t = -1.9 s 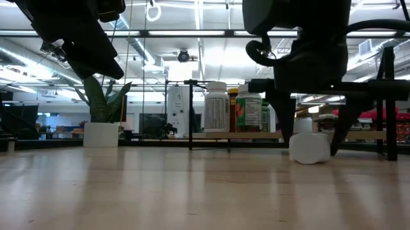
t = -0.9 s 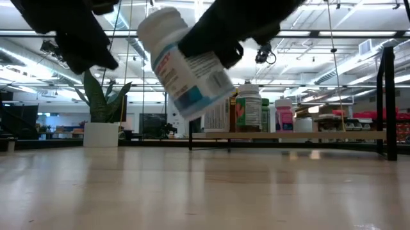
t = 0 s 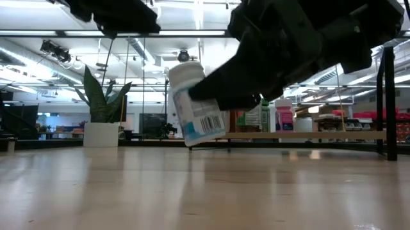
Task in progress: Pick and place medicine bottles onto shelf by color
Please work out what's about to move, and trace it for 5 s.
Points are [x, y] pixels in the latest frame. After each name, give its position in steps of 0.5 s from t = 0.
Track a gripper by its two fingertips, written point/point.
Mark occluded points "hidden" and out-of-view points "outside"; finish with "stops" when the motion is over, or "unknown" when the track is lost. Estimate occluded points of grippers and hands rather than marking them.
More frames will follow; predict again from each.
white and blue melatonin bottle: [197, 104] [212, 122] [219, 128] [222, 130] [222, 130] [222, 130] [221, 130] [221, 130] [226, 131] stops
robot's left gripper: [160, 30]/[158, 19] [173, 39]/[174, 30] [173, 39]/[174, 29] [174, 39]/[175, 31] [175, 47]/[178, 38] [137, 22]/[131, 10] [123, 17]/[113, 2] [122, 18]/[113, 4] [120, 23]/[111, 9] stops
robot's right gripper: [191, 97]/[192, 108] [208, 119]/[209, 125] [223, 137]/[224, 143] [231, 108]/[229, 120] [230, 63]/[234, 78] [212, 90]/[224, 96] [212, 101]/[232, 110] [213, 106]/[231, 112] [218, 118]/[234, 123] stops

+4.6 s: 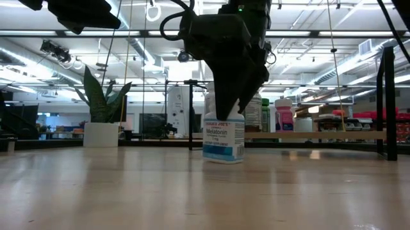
white and blue melatonin bottle: [224, 130] [226, 130] [228, 131] [240, 118] [267, 82] [298, 70] [320, 95] [319, 112] [319, 115] stops
robot's left gripper: [120, 24]/[111, 11] [120, 25]/[111, 11] [119, 24]/[109, 10] [119, 24]/[109, 10] [116, 22]/[106, 7] [110, 20]/[97, 3] [108, 18]/[96, 1] stops
robot's right gripper: [223, 119]/[232, 121] [219, 118]/[234, 122] [214, 120]/[235, 123] [226, 121]/[235, 122] [266, 65]/[271, 68] [298, 65]/[302, 68] [316, 91]/[321, 92] [315, 108]/[319, 109] [316, 112]/[320, 113] [312, 112]/[319, 113] [318, 108]/[327, 110]

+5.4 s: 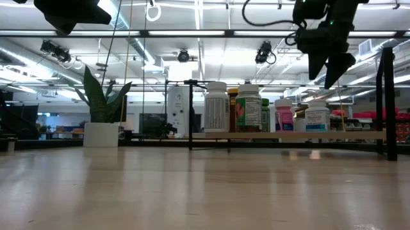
robot's left gripper: [110, 19]/[99, 1] [120, 34]/[114, 20] [131, 55]/[125, 43] [14, 24]/outside outside outside outside outside outside outside outside
robot's right gripper: [311, 80]/[326, 89] [284, 36]/[292, 60] [255, 16]/[256, 44] [214, 43]/[219, 61] [213, 45]/[217, 60] [209, 47]/[213, 61] [209, 49]/[211, 63] [209, 52]/[211, 66] stops

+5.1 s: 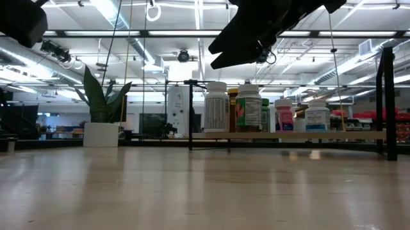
white aspirin bottle: hidden hidden hidden [30, 118] [90, 116] [172, 118] [211, 121] [210, 125] [184, 135] [168, 140] [158, 141]
robot's left gripper: outside outside outside outside [114, 115]/[106, 104] [174, 114]/[162, 107] [232, 111]/[220, 108] [225, 116]/[213, 113] [202, 118]/[189, 114] [172, 114]/[157, 109] [145, 91]/[131, 86]
robot's right gripper: [210, 52]/[212, 67] [211, 53]/[213, 68] [213, 55]/[214, 70] [227, 67]/[226, 79] [280, 57]/[278, 75] [320, 71]/[317, 84] [371, 63]/[359, 80] [378, 59]/[366, 78] [358, 60]/[349, 77] [348, 54]/[338, 74] [315, 37]/[304, 62]

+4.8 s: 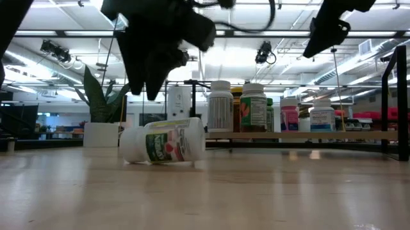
white aspirin bottle: [164, 141] [148, 141] [134, 140] [129, 140] [127, 140] [130, 142] [129, 140] [145, 100] [172, 50] [193, 14] [191, 18]
robot's left gripper: [149, 100]/[134, 96] [120, 102]/[106, 93] [107, 122]/[75, 114] [123, 115]/[78, 110] [116, 148]/[58, 159] [125, 153]/[82, 164] [120, 154]/[90, 162] [125, 106]/[100, 107] [157, 68]/[144, 62] [181, 34]/[174, 24] [161, 45]/[149, 36]
robot's right gripper: [316, 29]/[306, 58] [306, 57]/[293, 78] [269, 71]/[256, 93] [271, 82]/[258, 102] [275, 86]/[262, 105] [277, 87]/[263, 105] [275, 85]/[263, 105] [211, 22]/[208, 50] [191, 9]/[196, 40] [202, 43]/[207, 64] [199, 25]/[201, 51]

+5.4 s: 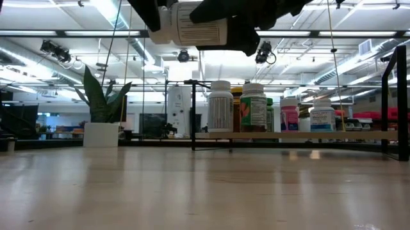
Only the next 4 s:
white aspirin bottle: [189, 24] [188, 26] [194, 21] [230, 0] [264, 0] hidden hidden hidden hidden
robot's left gripper: [167, 42]/[158, 32] [165, 42]/[156, 32] [156, 13]/outside outside [209, 9]/outside outside outside outside outside
robot's right gripper: [192, 22]/[196, 47] [193, 26]/[197, 45] [192, 18]/[195, 38] outside outside outside outside outside outside

